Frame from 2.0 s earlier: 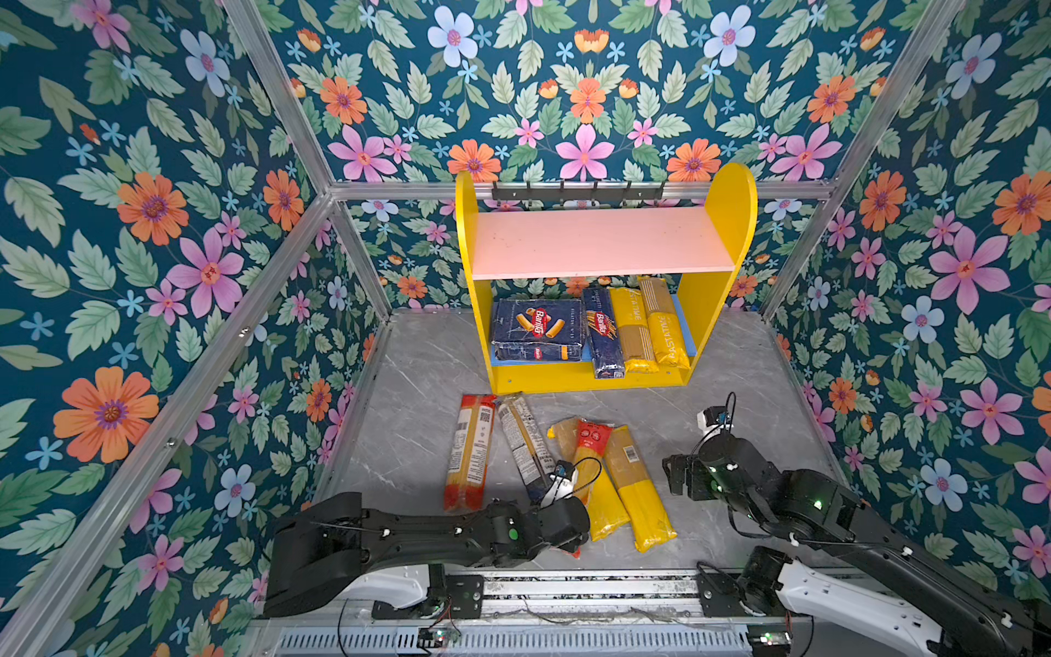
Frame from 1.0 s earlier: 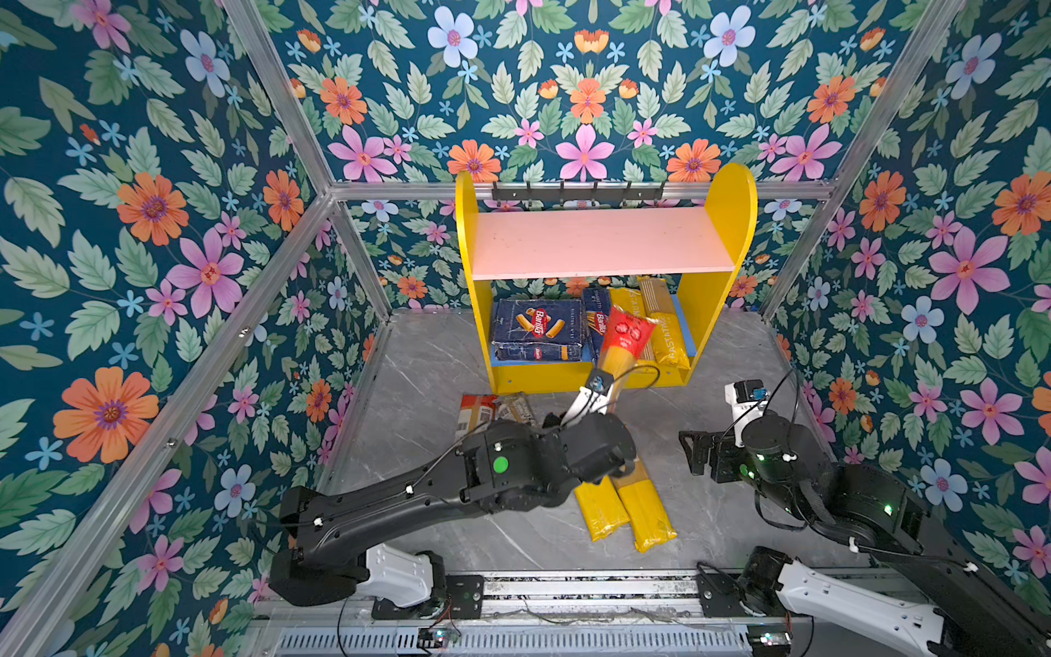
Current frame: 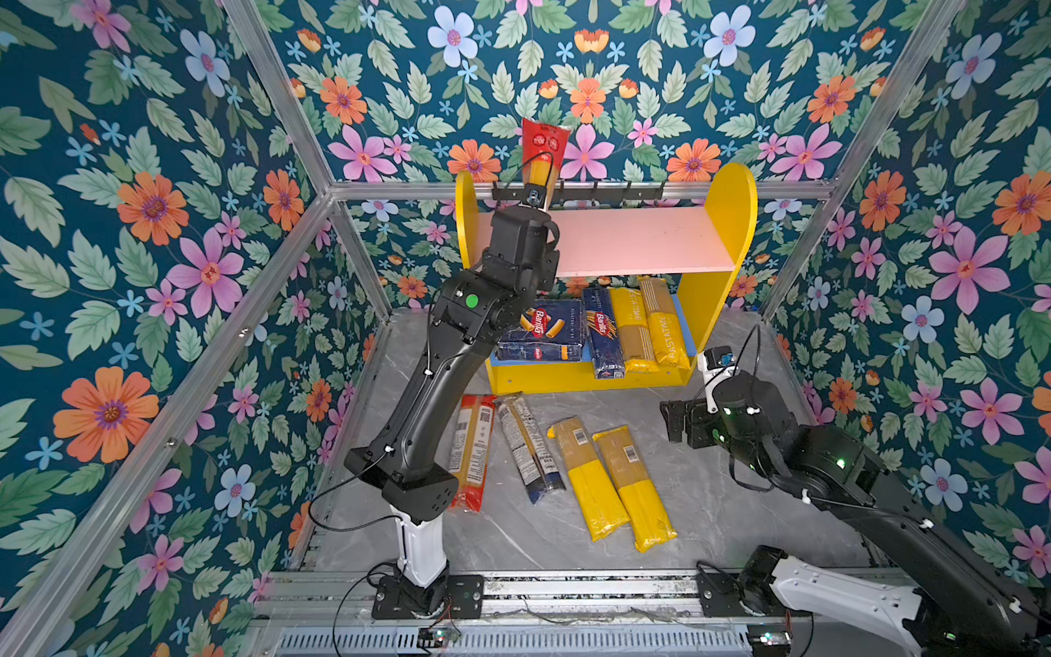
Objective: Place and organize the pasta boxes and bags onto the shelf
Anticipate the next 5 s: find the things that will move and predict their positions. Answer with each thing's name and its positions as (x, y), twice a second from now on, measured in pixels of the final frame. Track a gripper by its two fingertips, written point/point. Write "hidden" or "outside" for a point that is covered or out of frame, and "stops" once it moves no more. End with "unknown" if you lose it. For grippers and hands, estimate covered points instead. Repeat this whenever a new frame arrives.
red spaghetti bag: (534, 195) (521, 194) (520, 225) (519, 238) stops
robot's left gripper: (523, 242)/(538, 245) (511, 236)/(526, 239) (501, 230)/(524, 234) (500, 222)/(527, 225) (450, 286)/(507, 286) (431, 406)/(480, 399) (432, 435)/(480, 427) (430, 430)/(478, 422) (427, 426)/(475, 418) (423, 424)/(472, 416) (417, 422)/(466, 413)
robot's right gripper: (662, 406)/(712, 398) (652, 395)/(700, 388) (656, 396)/(704, 389) (660, 395)/(709, 389) (638, 431)/(683, 421) (585, 465)/(628, 452) (534, 481)/(573, 465) (519, 489)/(557, 472) (521, 481)/(559, 464) (536, 472)/(550, 465) (547, 480)/(558, 476)

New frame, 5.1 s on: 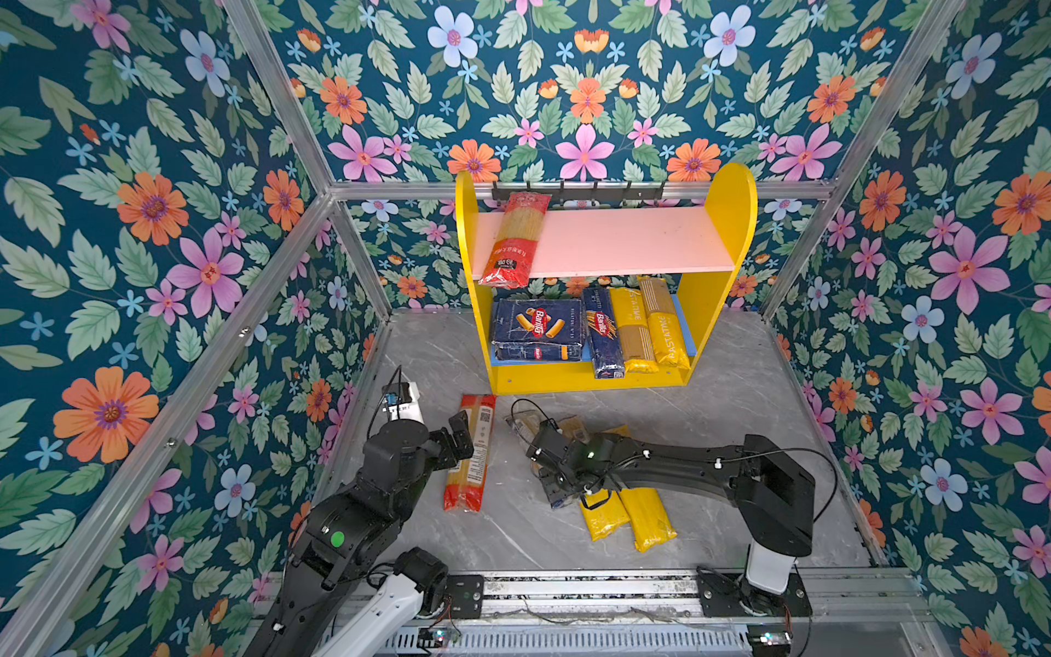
clear and blue spaghetti bag: (544, 455) (564, 441) (606, 414) (655, 339) (682, 262) (693, 219) (702, 223) (700, 233) stops
robot's left gripper: (416, 422)/(466, 413) (421, 421)/(470, 412) (440, 408)/(487, 401) (466, 393)/(512, 389) (499, 376)/(544, 376) (542, 368)/(589, 378) (545, 362)/(592, 373) (535, 366)/(583, 377) (490, 398)/(539, 403) (487, 438)/(532, 441) (522, 465)/(564, 472)
robot's right gripper: (550, 481)/(562, 477) (566, 471)/(578, 466) (615, 446)/(627, 441) (665, 386)/(680, 380) (688, 288)/(705, 284) (694, 258)/(709, 256) (700, 245)/(726, 241) (703, 240)/(747, 236) (675, 330)/(720, 319) (658, 454)/(699, 443) (649, 512)/(691, 502)

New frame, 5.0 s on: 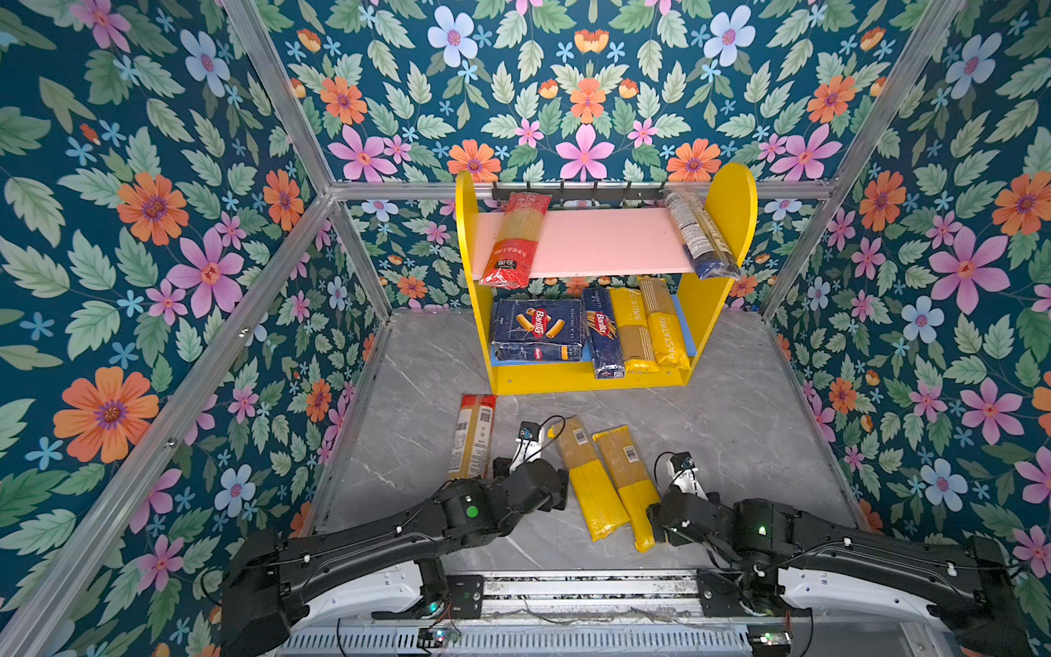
yellow spaghetti bag: (636, 486) (636, 486) (633, 487) (629, 488) (627, 486) (644, 463) (640, 401) (643, 315) (652, 215) (658, 218) (657, 240)
robot's left gripper: (524, 465)/(567, 473) (540, 465)/(584, 475) (534, 460)/(579, 469) (527, 459)/(572, 466) (515, 452)/(561, 457) (507, 440)/(556, 446) (502, 422)/(553, 429) (507, 374)/(558, 382) (529, 332)/(576, 343) (526, 336)/(573, 347) (522, 346)/(569, 355)
robot's right gripper: (648, 514)/(690, 505) (641, 531)/(682, 522) (633, 533)/(672, 522) (624, 518)/(643, 513) (631, 520)/(645, 516) (649, 498)/(664, 493) (655, 450)/(671, 442) (654, 354)/(672, 346) (655, 249)/(673, 245) (661, 260)/(678, 257) (654, 246)/(700, 240)

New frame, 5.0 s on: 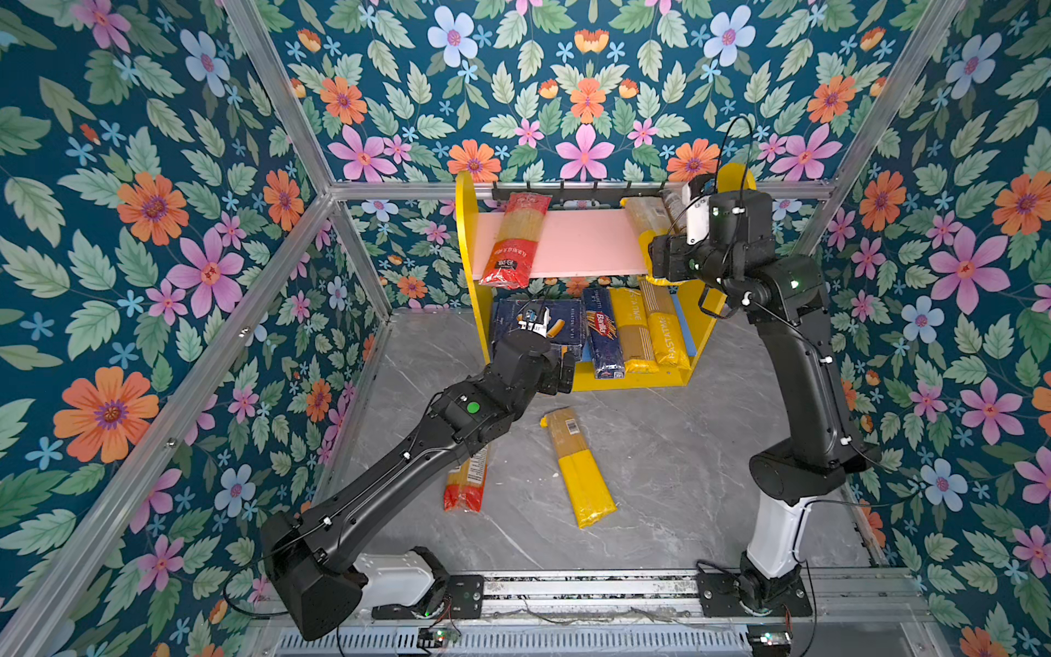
yellow spaghetti bag: (578, 466) (578, 466) (578, 466) (578, 466) (577, 466) (576, 465) (575, 464) (581, 473) (596, 474) (620, 473) (639, 471)
robot's left gripper: (523, 344)/(569, 353) (499, 371)/(546, 377) (458, 409)/(507, 410) (452, 439)/(499, 436) (462, 453)/(506, 448) (467, 453)/(510, 449) (468, 453)/(511, 448) (467, 446)/(510, 441) (465, 440)/(509, 435) (480, 433)/(523, 429) (507, 422)/(551, 422)
robot's right gripper: (653, 246)/(698, 240) (638, 304)/(686, 291) (617, 406)/(661, 389) (592, 473)/(632, 456) (568, 497)/(607, 480) (568, 500)/(607, 484) (574, 485)/(591, 480) (583, 493)/(595, 488) (598, 491)/(612, 486) (624, 490)/(638, 484) (644, 488)/(658, 484)

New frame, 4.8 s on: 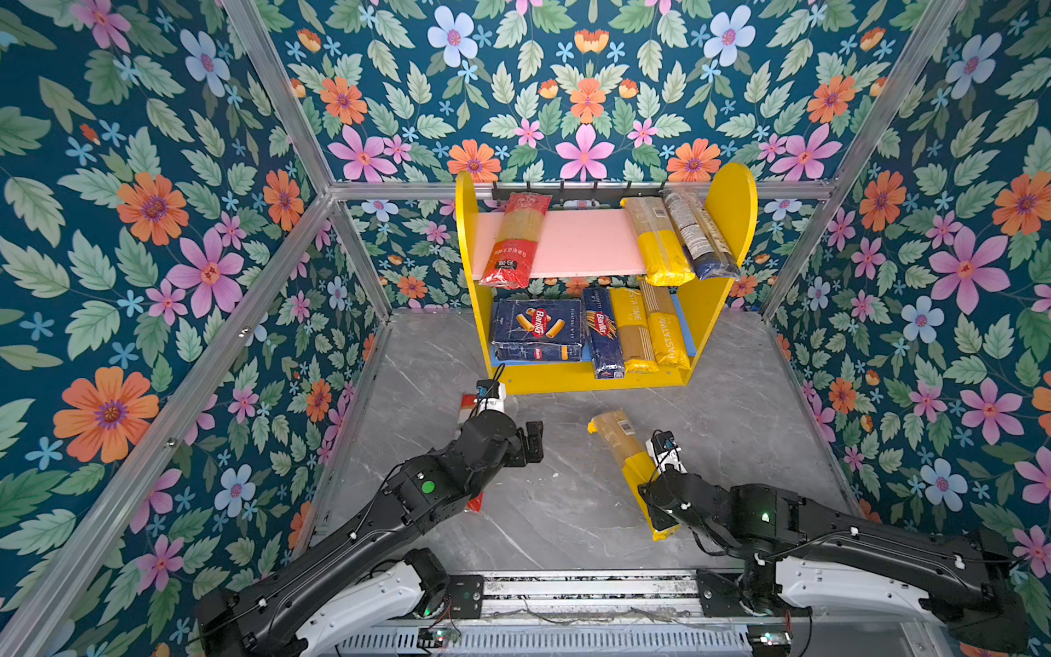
yellow spaghetti bag: (636, 473) (647, 466) (650, 445) (640, 409) (623, 356) (618, 273) (617, 236) (616, 227) (617, 237) stops
robot's left gripper: (498, 426)/(541, 425) (520, 408)/(565, 411) (530, 381)/(577, 386) (528, 360)/(577, 368) (510, 355)/(561, 363) (495, 347)/(546, 355) (490, 345)/(541, 352) (487, 348)/(537, 355) (479, 353)/(530, 359) (452, 393)/(501, 392) (448, 455)/(491, 446)
robot's right gripper: (639, 489)/(653, 484) (652, 482)/(665, 477) (657, 460)/(671, 454) (650, 425)/(665, 418) (632, 378)/(648, 368) (629, 289)/(646, 282) (624, 219)/(638, 216) (625, 205)/(638, 204) (607, 211)/(648, 207) (571, 324)/(626, 300) (619, 399)/(668, 381)

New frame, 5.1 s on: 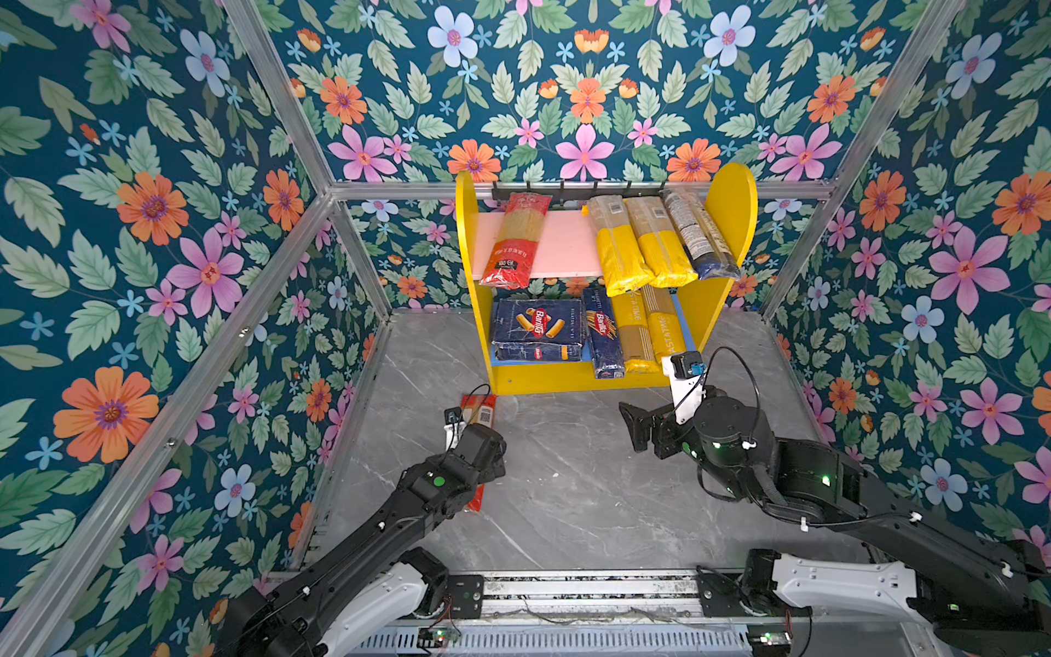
red spaghetti bag with white label: (470, 452) (470, 452) (470, 452) (470, 451) (475, 446) (479, 442) (486, 448) (486, 447) (497, 444) (510, 420) (530, 379)
robot's left gripper: (447, 462)/(490, 451) (444, 487)/(485, 470) (444, 492)/(483, 474) (446, 488)/(485, 471) (455, 476)/(485, 464) (479, 457)/(488, 452) (483, 470)/(494, 467) (480, 469)/(491, 467) (488, 468)/(499, 467) (494, 442)/(505, 443) (508, 414)/(519, 415)
robot's right gripper: (622, 405)/(671, 387) (629, 421)/(675, 404) (635, 427)/(682, 409) (646, 427)/(692, 409) (656, 429)/(703, 411) (665, 427)/(713, 410) (657, 424)/(705, 407) (647, 422)/(695, 405) (643, 410)/(692, 394) (646, 400)/(696, 383) (653, 397)/(704, 378)

